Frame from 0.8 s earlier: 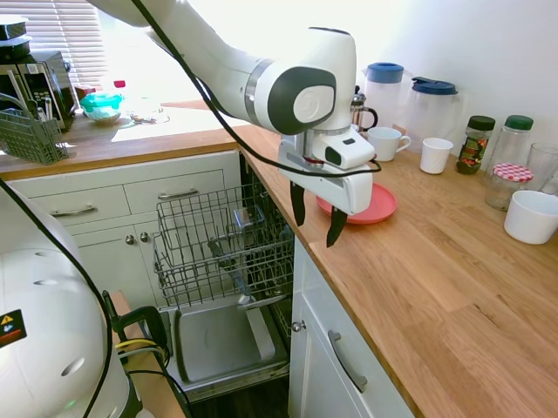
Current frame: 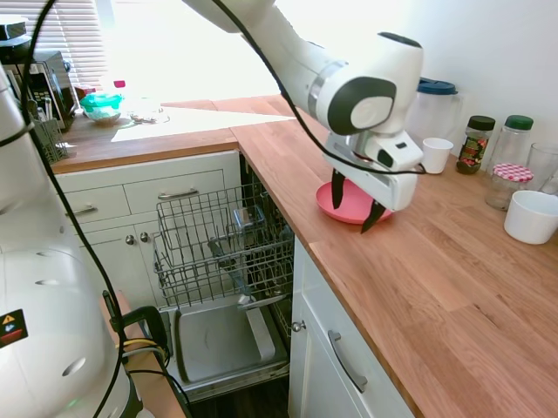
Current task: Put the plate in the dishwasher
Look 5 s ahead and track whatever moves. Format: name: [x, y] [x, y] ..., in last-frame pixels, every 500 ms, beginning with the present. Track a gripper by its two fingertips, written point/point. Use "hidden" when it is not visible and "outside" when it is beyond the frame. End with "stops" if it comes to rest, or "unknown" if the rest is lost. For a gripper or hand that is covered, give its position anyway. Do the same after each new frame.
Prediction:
red plate: [357, 201] [356, 201] [355, 201] [355, 201] [342, 201] [323, 184] [259, 163] [206, 177] [197, 200] [209, 204] [209, 216]
robot gripper: [336, 208]/[362, 233] [344, 202]/[365, 232] [344, 201]/[362, 228] [353, 213]/[363, 229] [357, 218]/[361, 226] [348, 193]/[350, 199] [283, 157]/[285, 161] [222, 159]/[225, 161] [202, 178]/[206, 179] [209, 181]/[212, 179] [207, 196]/[211, 194]

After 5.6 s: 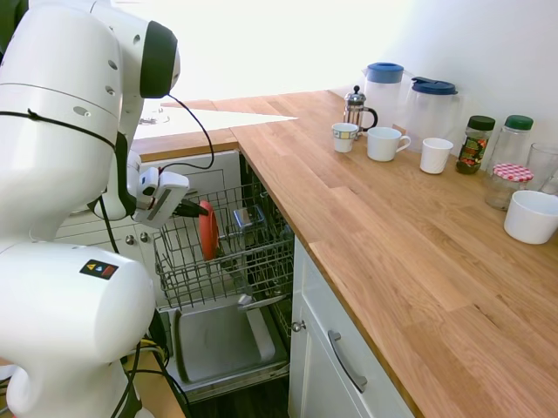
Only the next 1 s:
robot gripper: [205, 214]/[208, 213] [182, 202]/[192, 200] [159, 191]/[176, 186]

